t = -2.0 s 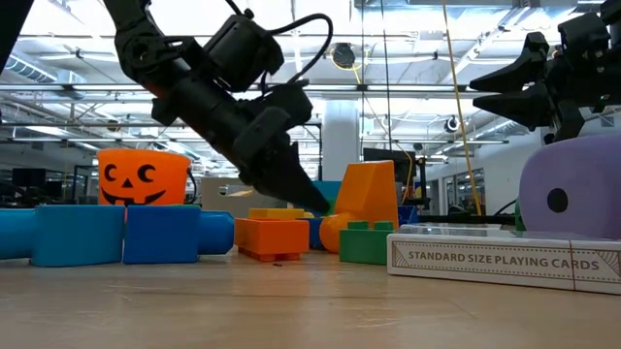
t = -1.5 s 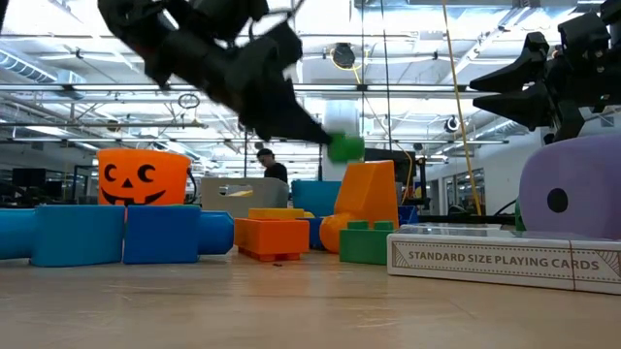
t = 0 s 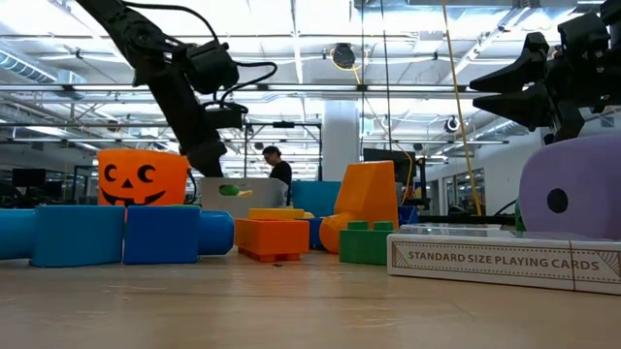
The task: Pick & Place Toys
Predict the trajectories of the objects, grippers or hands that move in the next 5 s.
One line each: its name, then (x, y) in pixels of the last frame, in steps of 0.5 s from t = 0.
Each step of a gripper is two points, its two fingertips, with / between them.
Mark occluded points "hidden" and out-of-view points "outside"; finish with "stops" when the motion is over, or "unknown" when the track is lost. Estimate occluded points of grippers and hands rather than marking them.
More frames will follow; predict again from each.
yellow toy brick: (279, 218) (279, 218) (279, 218) (279, 218) (283, 218) (282, 218) (282, 218) (283, 218) (264, 118) (244, 127) (240, 189)
robot's left gripper: (222, 185)/(223, 185) (220, 175)/(224, 182) (249, 129)/(261, 131) (269, 139)/(268, 117) (280, 213)/(279, 203) (273, 218)/(281, 214) (284, 236)/(283, 240) (281, 220)/(280, 222) (266, 116)/(272, 114) (239, 126)/(249, 126) (234, 182)/(245, 181)

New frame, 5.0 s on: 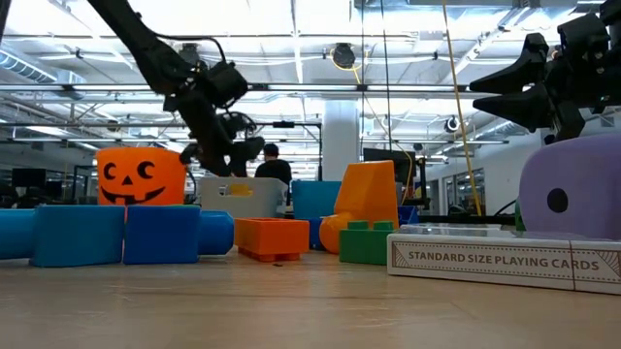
robot's left gripper: (234, 182)/(245, 181) (236, 185)/(254, 184) (255, 123)/(272, 112) (294, 40)/(299, 5) (332, 120)/(347, 108) (362, 138)/(369, 134) (353, 165)/(353, 165) (355, 201)/(355, 201) (312, 228)/(312, 228) (256, 166)/(256, 166) (272, 155)/(272, 154)

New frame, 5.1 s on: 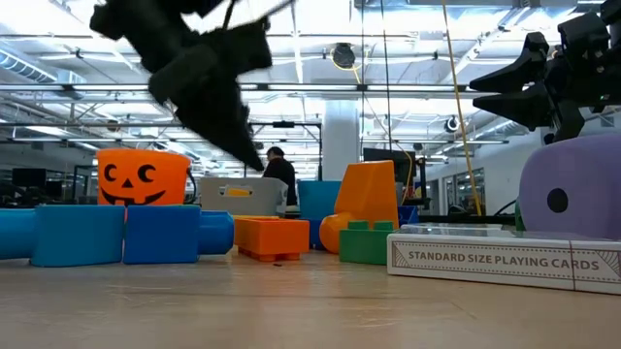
yellow toy brick: (248, 231) (245, 232) (237, 218) (240, 110) (233, 133) (237, 181) hidden hidden hidden hidden hidden
robot's left gripper: (264, 172)/(262, 172) (259, 234)/(250, 246) (257, 239)/(251, 241) (257, 95)/(264, 91) (235, 130)/(247, 130) (258, 187)/(271, 185) (264, 194)/(281, 191) (259, 133)/(279, 127) (234, 84)/(248, 72) (210, 102)/(223, 90) (208, 107)/(222, 94)
robot's right gripper: (476, 105)/(473, 90) (476, 105)/(473, 89) (476, 105)/(473, 89) (476, 105)/(473, 90) (476, 105)/(473, 89) (476, 105)/(473, 90) (476, 105)/(473, 90) (476, 105)/(473, 90) (476, 105)/(473, 90) (475, 97)/(473, 82) (474, 91)/(473, 76)

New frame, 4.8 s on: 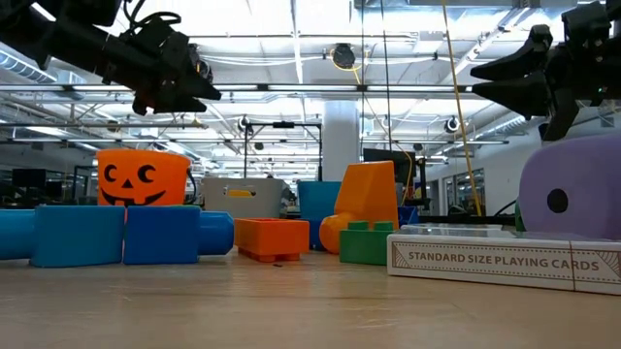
light blue peg block: (60, 235) (60, 235) (60, 235) (60, 235) (60, 235) (60, 235) (60, 235) (57, 237) (71, 237) (116, 232) (161, 226)
dark blue peg block: (177, 234) (177, 234) (177, 234) (177, 234) (177, 234) (177, 234) (177, 234) (177, 234) (188, 233) (217, 231) (246, 230)
orange rectangular brick: (272, 238) (272, 238) (272, 238) (272, 238) (272, 238) (272, 238) (272, 238) (272, 238) (278, 238) (292, 238) (307, 238)
robot's left gripper: (208, 108)/(222, 95) (210, 103)/(224, 90) (215, 104)/(227, 86) (214, 105)/(226, 87) (214, 105)/(226, 86) (226, 105)/(228, 80) (189, 104)/(161, 70) (131, 193)/(58, 198) (140, 211)/(76, 220) (209, 171)/(200, 186) (173, 194)/(175, 186)
robot's right gripper: (474, 91)/(473, 76) (474, 88)/(473, 73) (477, 103)/(474, 85) (478, 102)/(474, 87) (478, 94)/(473, 85) (477, 99)/(474, 79) (479, 93)/(473, 89) stops

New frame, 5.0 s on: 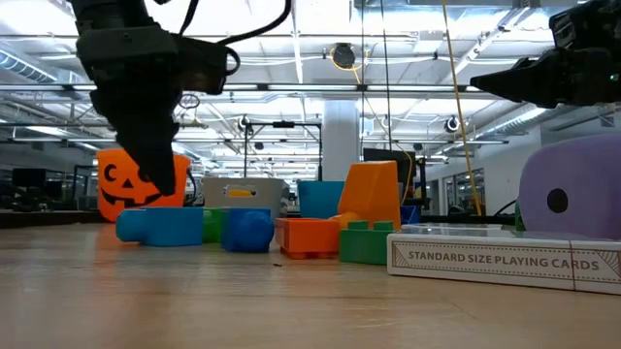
light blue peg block: (161, 226) (161, 226) (160, 226) (145, 226) (145, 226) (150, 226) (161, 226) (169, 226) (182, 226) (192, 226) (197, 227)
dark blue peg block: (246, 230) (246, 230) (246, 230) (246, 230) (246, 230) (246, 230) (246, 230) (246, 230) (246, 230) (254, 230) (259, 230)
robot's left gripper: (173, 194)/(175, 186) (172, 197)/(159, 194) (142, 210)/(124, 210) (136, 192)/(132, 184) (161, 185)/(133, 191) (156, 204)/(104, 216) (168, 215)/(123, 227) (185, 222)/(140, 234) (181, 222)/(152, 230) (178, 218)/(167, 221) (195, 183)/(186, 186)

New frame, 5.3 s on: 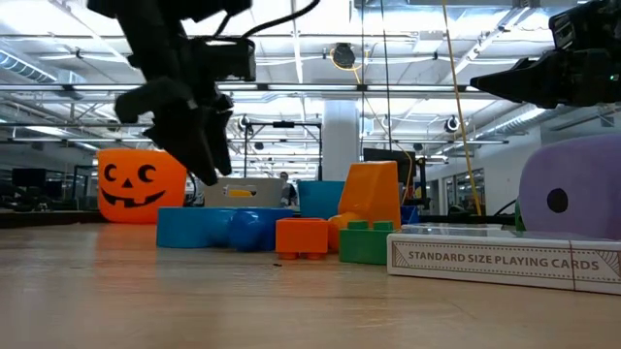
light blue peg block: (197, 227) (197, 227) (197, 227) (197, 227) (197, 227) (197, 227) (197, 227) (197, 227) (197, 227) (195, 227) (168, 226)
dark blue peg block: (259, 230) (259, 230) (259, 230) (259, 230) (259, 230) (259, 230) (259, 230) (259, 230) (259, 230) (257, 230) (223, 228)
orange rectangular brick: (302, 238) (302, 238) (302, 238) (302, 238) (302, 238) (302, 238) (302, 238) (302, 238) (302, 238) (300, 238) (278, 239)
light green toy brick: hidden hidden hidden (248, 132) (234, 134) (237, 181) (240, 192) stops
robot's left gripper: (230, 174)/(217, 183) (245, 210)/(229, 218) (244, 213)/(235, 219) (258, 90)/(264, 92) (237, 136)/(251, 135) (234, 196)/(249, 196) (244, 161)/(264, 151) (278, 101)/(287, 69) (280, 168)/(268, 149) (332, 215)/(341, 208) (287, 222)/(290, 230)

